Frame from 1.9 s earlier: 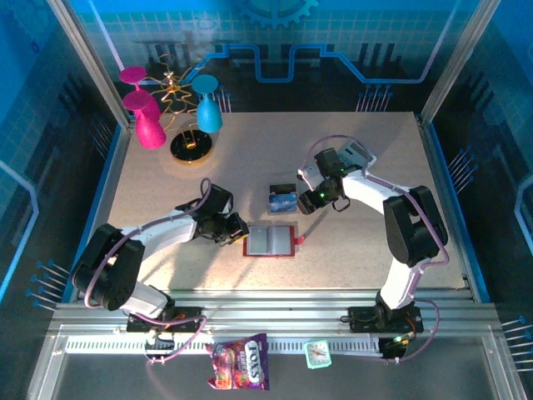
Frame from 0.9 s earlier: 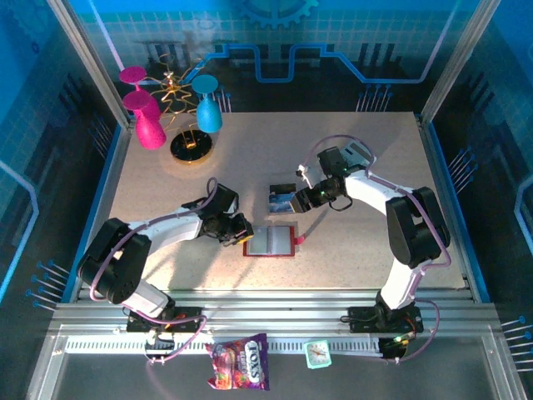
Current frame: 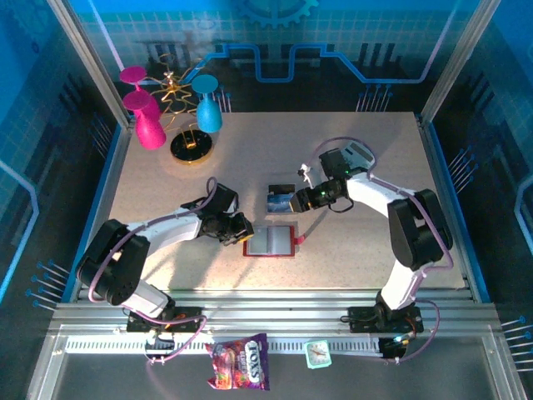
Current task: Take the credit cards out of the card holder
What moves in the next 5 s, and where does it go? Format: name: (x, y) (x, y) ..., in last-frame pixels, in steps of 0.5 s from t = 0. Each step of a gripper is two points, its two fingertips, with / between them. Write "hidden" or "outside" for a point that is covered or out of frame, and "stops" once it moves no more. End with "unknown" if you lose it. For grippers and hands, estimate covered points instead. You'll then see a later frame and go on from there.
robot's left gripper: (249, 236)/(252, 235) (247, 239)/(249, 238) (245, 244)/(245, 244) (244, 245)/(245, 245) (244, 245)/(245, 245) (244, 245)/(245, 245) (244, 245)/(245, 245) (244, 245)/(245, 245) (244, 245)/(245, 245) (244, 245)/(245, 245) (246, 241)/(246, 240)
robot's right gripper: (291, 207)/(302, 203) (266, 221)/(276, 218) (255, 230)/(264, 231) (253, 238)/(261, 240) (253, 239)/(263, 242) (256, 238)/(266, 241) (258, 238)/(268, 241) (252, 235)/(262, 238) (254, 239)/(263, 242) stops

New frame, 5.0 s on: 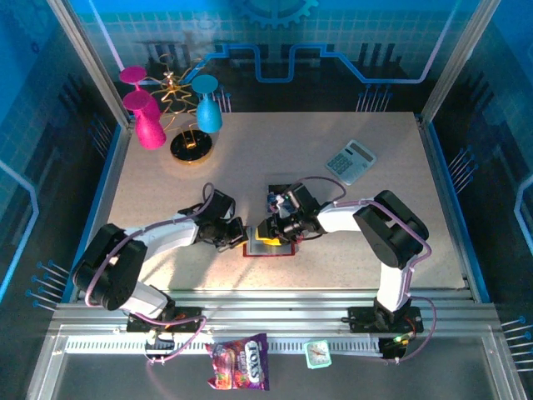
robot's left gripper: (245, 241)/(246, 241) (249, 233)/(253, 231) (251, 235)/(255, 231) (250, 235)/(256, 231) (251, 235)/(256, 231) (251, 235)/(257, 231) (253, 234)/(259, 230) (254, 234)/(260, 228) (261, 234)/(268, 229) (270, 237)/(280, 230) (275, 238)/(286, 232)
robot's right gripper: (257, 238)/(265, 242) (258, 238)/(265, 241) (258, 237)/(265, 241) (258, 237)/(265, 241) (258, 237)/(265, 241) (258, 237)/(265, 241) (259, 232)/(266, 236) (269, 222)/(277, 227) (291, 214)/(298, 219) (297, 215)/(304, 221) (301, 213)/(308, 219)

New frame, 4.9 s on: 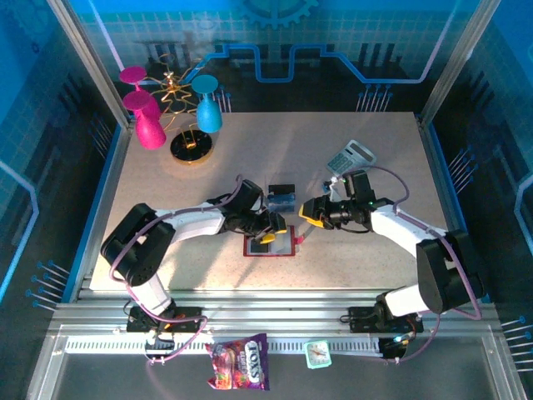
robot's left gripper: (275, 238)/(285, 231) (277, 238)/(287, 232) (278, 239)/(289, 233) (277, 235)/(288, 229) (261, 232)/(271, 225) (254, 234)/(263, 226) (251, 234)/(261, 227) (248, 236)/(257, 228) stops
robot's right gripper: (300, 214)/(307, 219) (302, 215)/(310, 221) (303, 215)/(310, 221) (302, 216)/(310, 221) (295, 226)/(304, 232) (295, 235)/(304, 239) (288, 234)/(298, 239) (284, 224)/(294, 228) (287, 223)/(297, 226) (285, 229)/(295, 232) (287, 233)/(296, 235)

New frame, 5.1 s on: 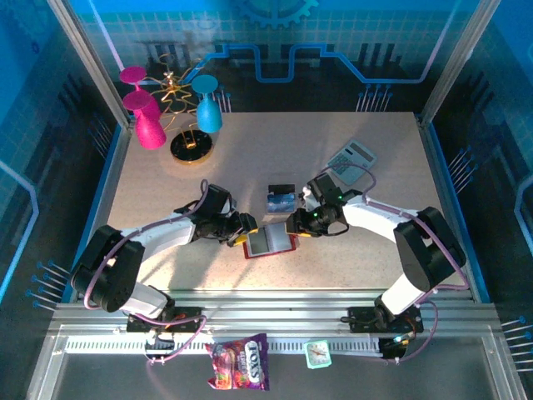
robot's left gripper: (247, 237)/(256, 230) (247, 237)/(256, 230) (246, 238)/(256, 231) (246, 239)/(256, 231) (247, 239)/(255, 232) (251, 238)/(254, 235) (251, 241)/(252, 240) stops
robot's right gripper: (288, 231)/(298, 233) (281, 221)/(292, 222) (280, 226)/(290, 227) (284, 228)/(294, 229) (272, 228)/(282, 228) (263, 233)/(271, 233) (261, 238)/(268, 239) (260, 239)/(267, 240) (263, 238)/(271, 238) (258, 235)/(265, 236) (259, 238)/(266, 239)

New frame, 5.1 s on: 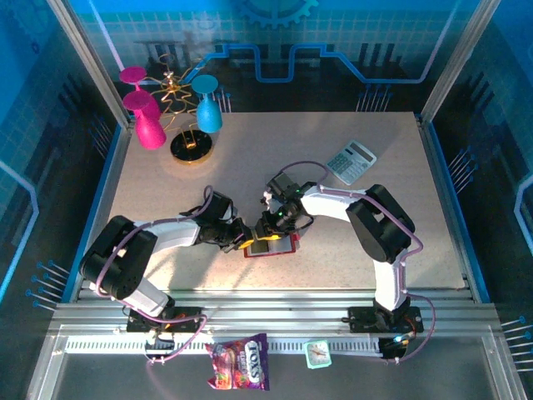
black credit card: (259, 241) (261, 240) (263, 240) (263, 240) (263, 240) (265, 239) (266, 239) (268, 238) (273, 236) (281, 232) (286, 223)
robot's right gripper: (259, 238)/(267, 239) (261, 239)/(269, 239) (264, 239)/(273, 238) (268, 239)/(275, 240) (270, 240)/(275, 241) (270, 240)/(274, 241) (271, 239)/(274, 240) (273, 237)/(273, 238) (279, 235)/(279, 235) (286, 231)/(287, 231) (290, 220)/(290, 220)

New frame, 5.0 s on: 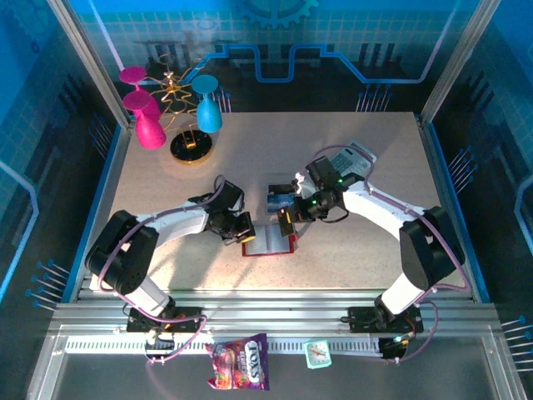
black credit card: (286, 223) (292, 204) (287, 192) (281, 189) stops
robot's left gripper: (252, 237)/(253, 237) (250, 236)/(251, 235) (238, 235)/(240, 235) (233, 241)/(235, 240) (234, 240)/(236, 239) (234, 240)/(236, 239) (236, 240)/(238, 239) (245, 236)/(247, 235) (251, 236)/(253, 235) (256, 238)/(257, 238) (261, 240)/(262, 239)
robot's right gripper: (290, 220)/(290, 220) (300, 204)/(300, 203) (297, 190)/(297, 189) (289, 184)/(289, 184) (285, 185)/(285, 184) (286, 188)/(285, 184) (287, 187)/(287, 181) (287, 197)/(289, 192) (277, 212)/(281, 210) (276, 221)/(280, 222) (279, 224)/(283, 225)

